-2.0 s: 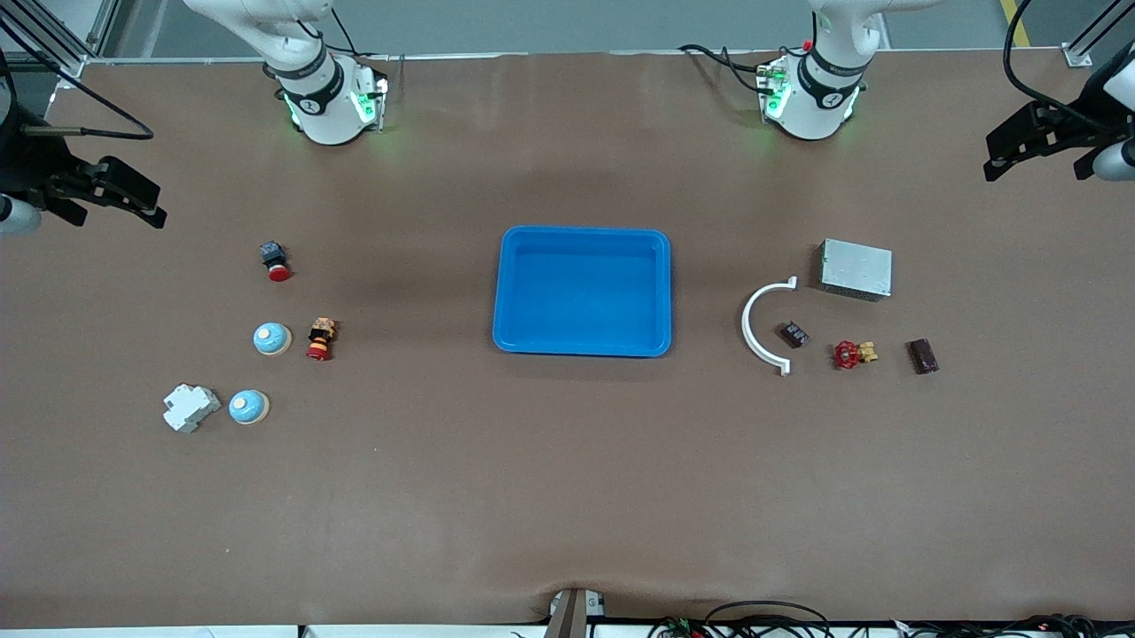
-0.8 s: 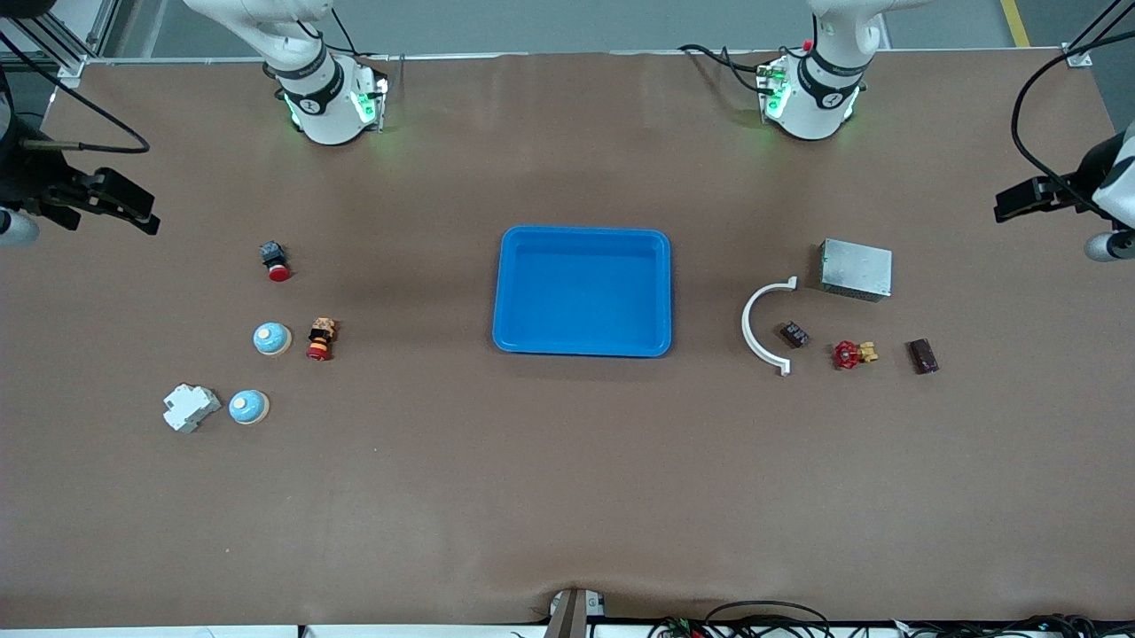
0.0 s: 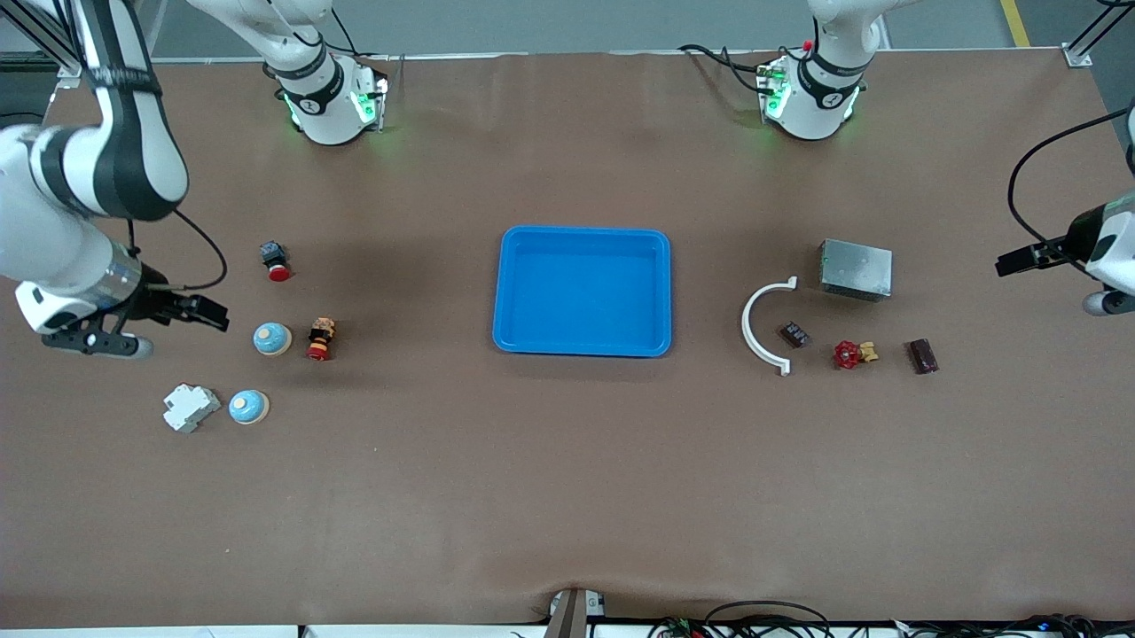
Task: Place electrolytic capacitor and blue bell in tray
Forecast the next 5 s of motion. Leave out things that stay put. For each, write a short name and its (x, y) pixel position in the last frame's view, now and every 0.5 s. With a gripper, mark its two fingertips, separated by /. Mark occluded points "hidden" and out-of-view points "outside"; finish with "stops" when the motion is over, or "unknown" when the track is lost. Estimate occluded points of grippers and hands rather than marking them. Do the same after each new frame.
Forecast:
blue bell: (248, 406) (248, 406) (248, 406) (248, 407) (248, 407) (269, 395) (295, 378) (336, 353) (422, 305) (492, 275) (541, 256)
dark brown electrolytic capacitor: (922, 356) (922, 356) (922, 356) (922, 356) (922, 356) (923, 356) (923, 356) (926, 354) (931, 340) (923, 316) (892, 310)
robot's left gripper: (1002, 270)/(1062, 257) (972, 284)/(1023, 271) (940, 304)/(987, 291) (924, 328)/(966, 316) (917, 340)/(957, 325) (913, 358)/(944, 342) (911, 361)/(935, 350) (920, 360)/(932, 355) (930, 342)/(943, 336) (920, 312)/(933, 306) (884, 312)/(896, 306)
robot's right gripper: (171, 321)/(223, 327) (190, 361)/(237, 366) (207, 389)/(251, 394) (222, 398)/(265, 403) (226, 403)/(267, 408) (240, 407)/(269, 410) (257, 386)/(287, 392) (320, 344)/(351, 356) (414, 289)/(443, 307) (485, 263)/(510, 281) (529, 244)/(551, 261)

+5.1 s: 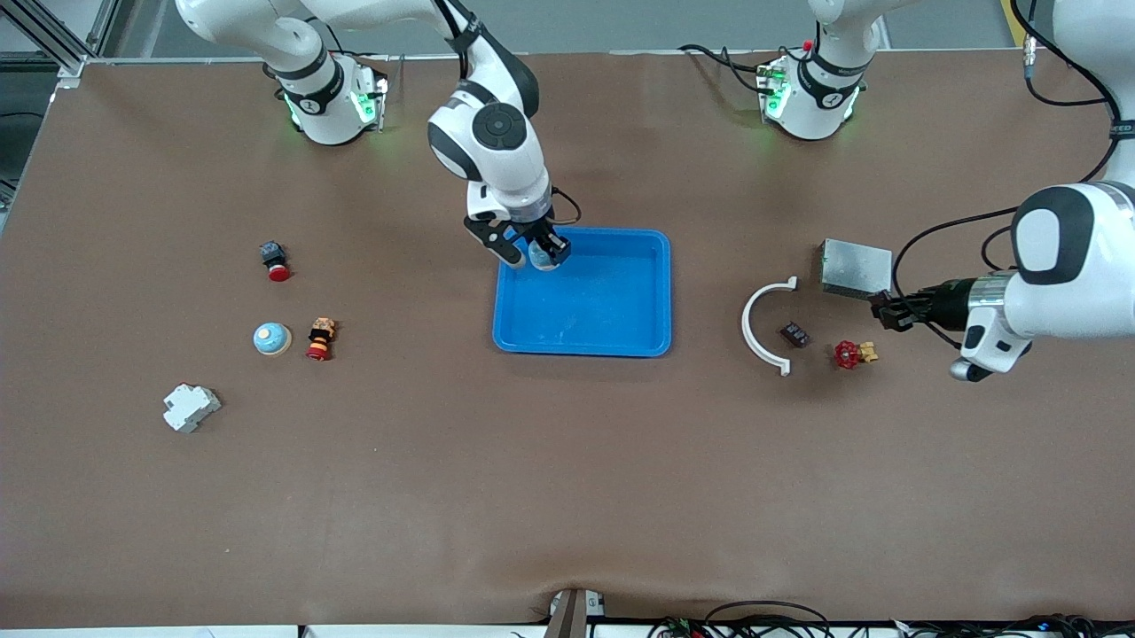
dark brown electrolytic capacitor: (885, 310) (844, 308) (799, 300) (765, 304) (731, 309) (700, 299) (670, 285) (639, 270) stops
robot's left gripper: (876, 312)/(888, 305) (830, 308)/(843, 301) (788, 300)/(800, 291) (762, 304)/(774, 294) (728, 310)/(739, 299) (670, 297)/(680, 287) (626, 269)/(635, 258) (628, 270)/(638, 257) (634, 285)/(663, 249) (724, 307)/(758, 267) (812, 332)/(845, 292)
robot's right gripper: (533, 243)/(555, 260) (540, 244)/(562, 261) (536, 258)/(557, 275) (535, 262)/(560, 282) (536, 263)/(567, 288) (532, 262)/(565, 288) (498, 260)/(536, 284) (398, 291)/(446, 306) (277, 331)/(330, 336) (211, 356)/(262, 353) (226, 348)/(274, 345)

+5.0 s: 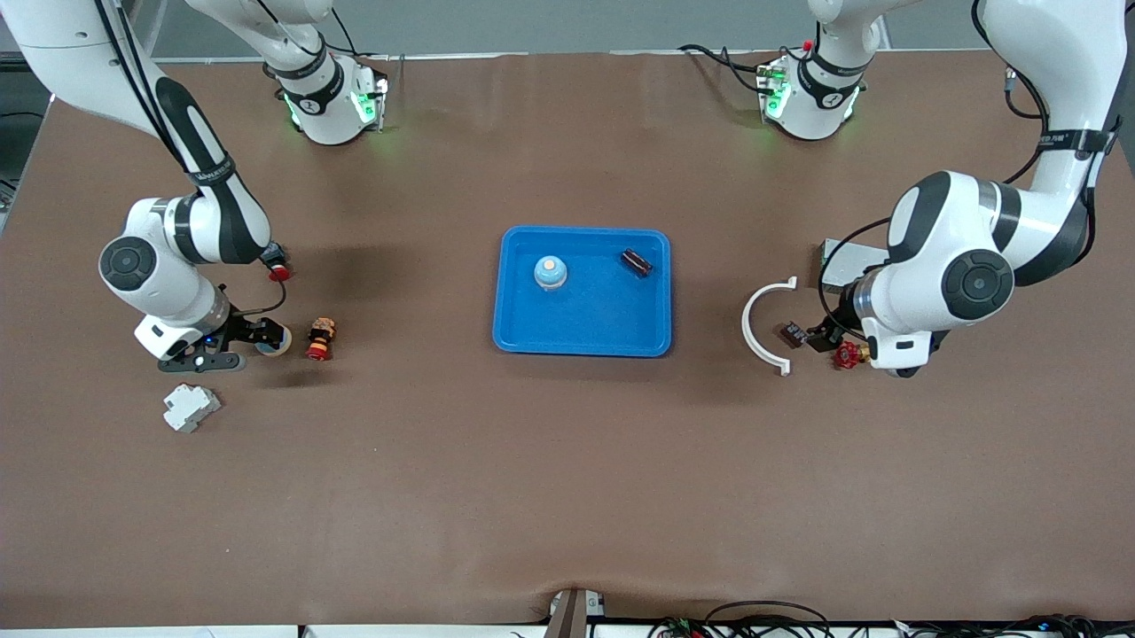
blue bell: (271, 337) (271, 337) (271, 337) (271, 337) (273, 338) (272, 334) (324, 329) (423, 306) (498, 292) (539, 296) (543, 312)
small black electrolytic capacitor: (794, 333) (794, 333) (794, 333) (794, 333) (788, 333) (733, 326) (663, 325) (633, 332) stops
robot's left gripper: (813, 333)/(845, 292) (804, 347)/(831, 310) (793, 349)/(817, 320) (794, 339)/(804, 327) (786, 331)/(798, 319) (740, 320)/(752, 307) (666, 317)/(676, 303) (633, 325)/(642, 311) (630, 338)/(643, 316) (632, 361)/(653, 319) (689, 362)/(720, 320)
robot's right gripper: (227, 347)/(274, 345) (237, 339)/(283, 337) (242, 339)/(287, 338) (245, 341)/(290, 340) (258, 342)/(288, 341) (256, 336)/(287, 335) (308, 326)/(339, 331) (413, 297)/(442, 311) (493, 281)/(518, 298) (528, 285)/(550, 304) (532, 303)/(553, 323)

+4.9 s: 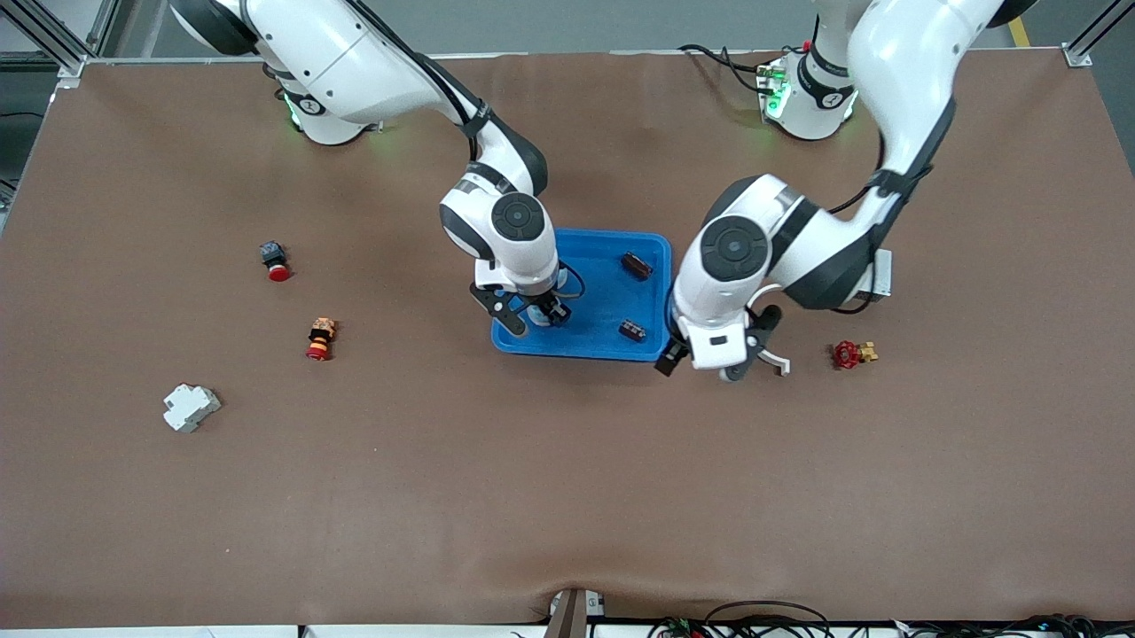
robot's left gripper: (669, 363)/(698, 322) (740, 349)/(778, 307) (854, 321)/(900, 277) (933, 283)/(1001, 257) (961, 255)/(1045, 243) (987, 215)/(1066, 201) (973, 209)/(1051, 196) stops
robot's right gripper: (531, 301)/(552, 320) (533, 308)/(554, 327) (531, 310)/(552, 330) (526, 304)/(557, 333) (527, 303)/(559, 332) (522, 295)/(556, 324) (446, 301)/(492, 323) (327, 316)/(382, 330) (229, 316)/(292, 317) (175, 305)/(240, 305) (151, 287)/(216, 289)

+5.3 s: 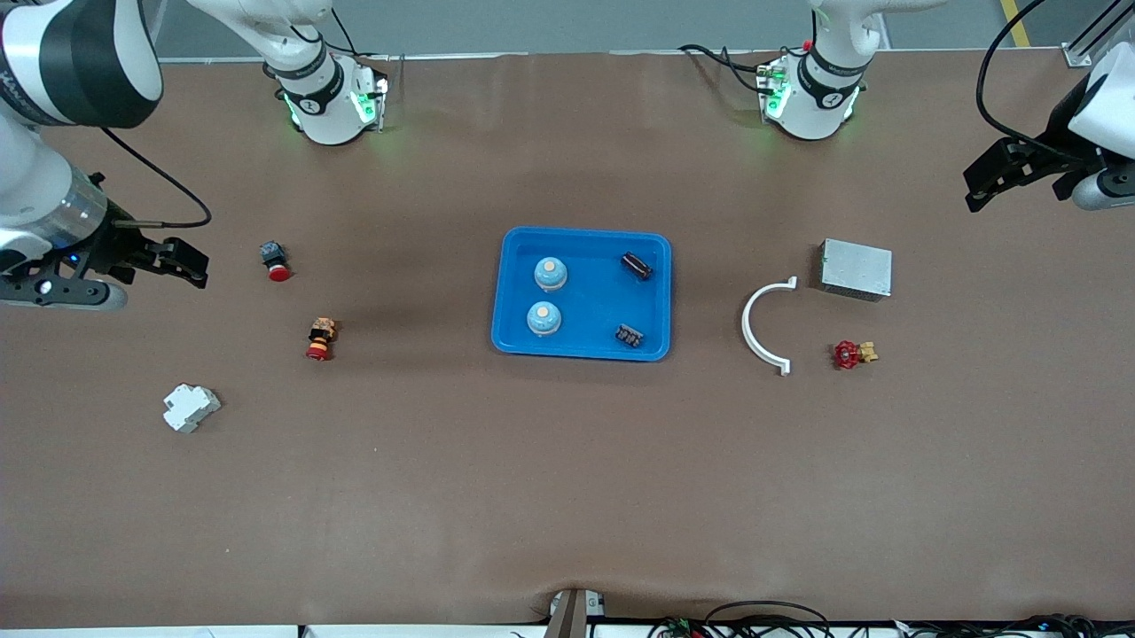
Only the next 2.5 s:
robot's right gripper: (136, 278)/(202, 282) (130, 270)/(196, 275) (128, 237)/(194, 242) (126, 235)/(192, 239) (112, 234)/(176, 239) (106, 229)/(170, 234)

